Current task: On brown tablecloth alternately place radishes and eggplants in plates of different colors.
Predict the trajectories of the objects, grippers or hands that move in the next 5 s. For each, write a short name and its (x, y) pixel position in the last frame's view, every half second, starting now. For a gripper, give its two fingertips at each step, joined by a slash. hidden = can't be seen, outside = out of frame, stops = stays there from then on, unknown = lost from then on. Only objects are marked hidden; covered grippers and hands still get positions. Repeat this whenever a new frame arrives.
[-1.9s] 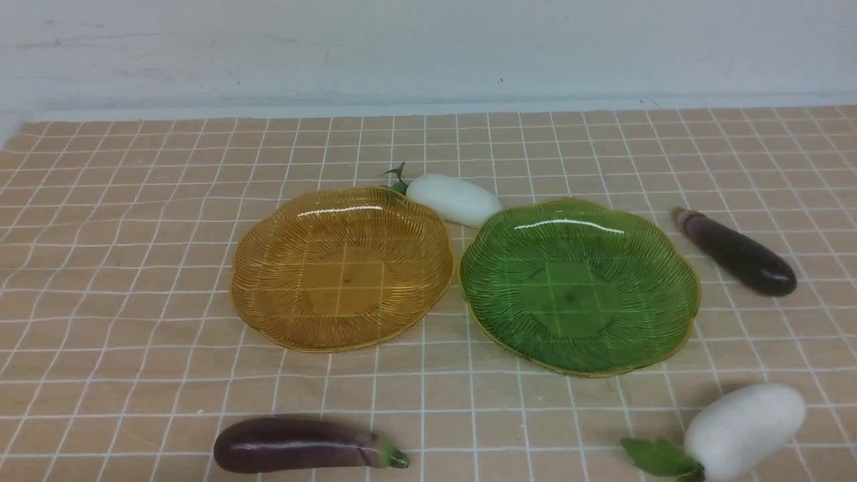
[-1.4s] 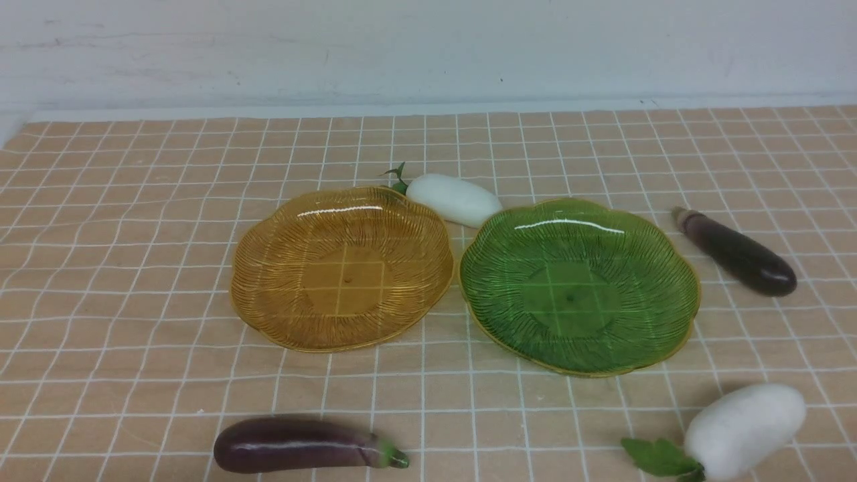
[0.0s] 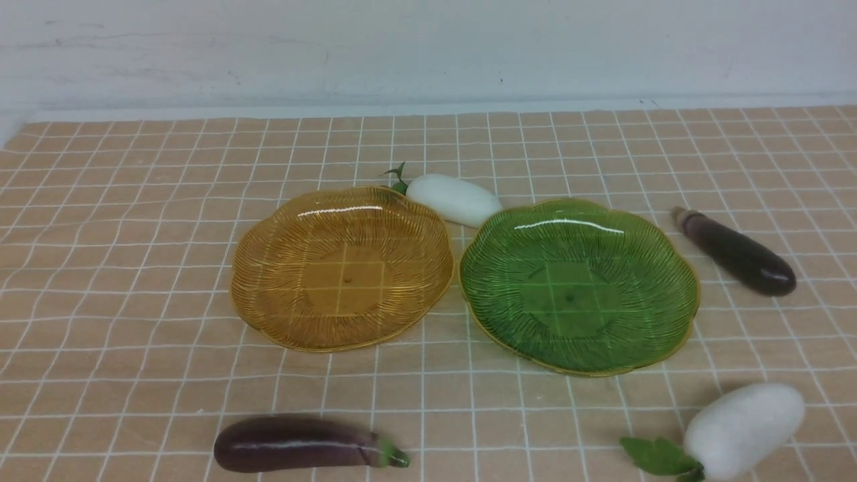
purple eggplant with green stem: (304, 445) (304, 445) (304, 445) (304, 445) (301, 447) (320, 363) (327, 285) (333, 277) (341, 281) stops
robot's left gripper: outside outside (304, 391)/(305, 391) (317, 411)/(332, 476) (315, 442)/(324, 469) (338, 237)/(364, 247) (324, 247)/(353, 251) (303, 234)/(354, 242) (275, 202)/(276, 203) (190, 306)/(190, 306) (180, 357)/(180, 357)
robot's right gripper: outside outside (842, 369)/(842, 369) (824, 379)/(824, 379) (823, 380)/(824, 380) (823, 382)/(823, 382) (833, 399)/(833, 399) (849, 380)/(850, 380) (843, 307)/(843, 307) (767, 364)/(820, 375) (720, 405)/(807, 432)

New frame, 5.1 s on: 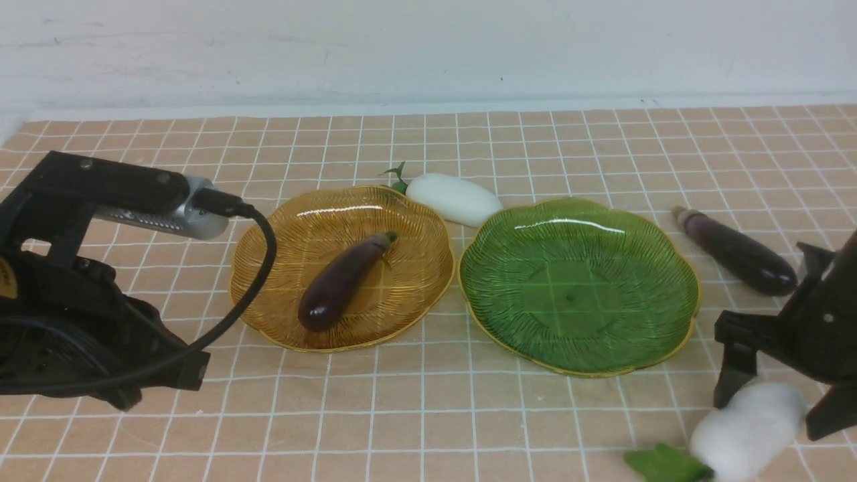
white radish with green leaves: (739, 435) (731, 372) (637, 266) (599, 259) (588, 263) stops
dark purple eggplant: (739, 253) (739, 253) (739, 253) (739, 253) (739, 253) (738, 217) (737, 172) (674, 158) (413, 247) (370, 264) (390, 268)
robot's left gripper: (180, 357)/(180, 357) (177, 365)/(177, 365) (175, 373)/(175, 373) (168, 392)/(168, 392) (167, 393)/(167, 393) (164, 401)/(164, 401) (167, 399)/(167, 400) (170, 392)/(170, 392) (171, 391)/(171, 391) (189, 352)/(189, 352) (309, 64)/(310, 64)
robot's right gripper: (716, 407)/(802, 435) (713, 357)/(771, 373) (602, 194)/(651, 206) (575, 239)/(631, 249) (642, 164)/(689, 159) (754, 184)/(787, 181) (717, 265)/(759, 257) (481, 168)/(513, 172) (353, 255)/(411, 251) (489, 60)/(507, 56) (757, 27)/(757, 27)

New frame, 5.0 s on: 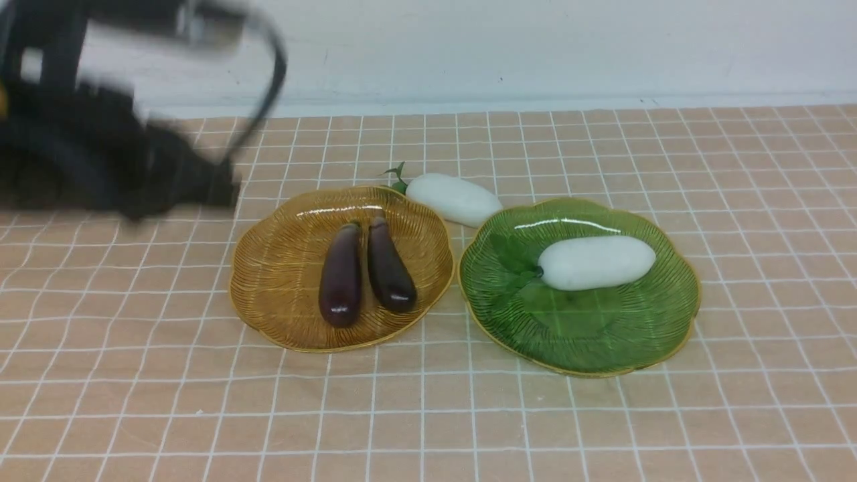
robot's left gripper: (309, 64)/(310, 64) (455, 83)/(455, 83) (478, 101)/(478, 101) (472, 157)/(480, 168) (463, 161)/(480, 194) (460, 177)/(472, 214) (455, 173)/(467, 209) (436, 152)/(453, 174) (437, 148)/(454, 169) (435, 137)/(464, 182) (430, 149)/(459, 195)
robot's right gripper: (757, 27)/(757, 27) outside outside outside outside outside outside outside outside outside outside

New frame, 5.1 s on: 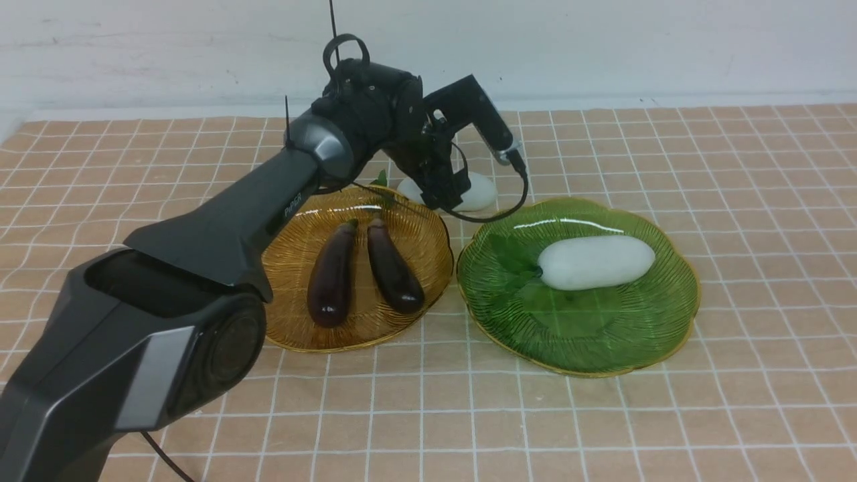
white radish with green leaves: (442, 190) (439, 185) (437, 181) (443, 139) (474, 125) (549, 188) (589, 309) (587, 323) stops
robot's left gripper: (430, 152)/(459, 198) (434, 166)/(460, 208) (440, 173)/(453, 195) (444, 142)/(458, 164) (456, 94)/(476, 115) (579, 211)/(600, 228) (586, 281)/(617, 315) (575, 150)/(588, 158) outside (175, 265)/(175, 265) (42, 354)/(42, 354)

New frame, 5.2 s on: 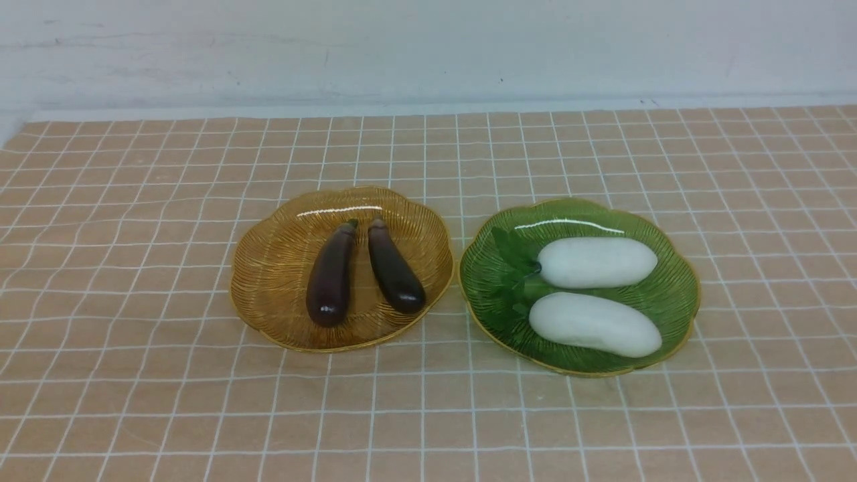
robot's left gripper: outside outside (39, 419)/(39, 419) outside stops

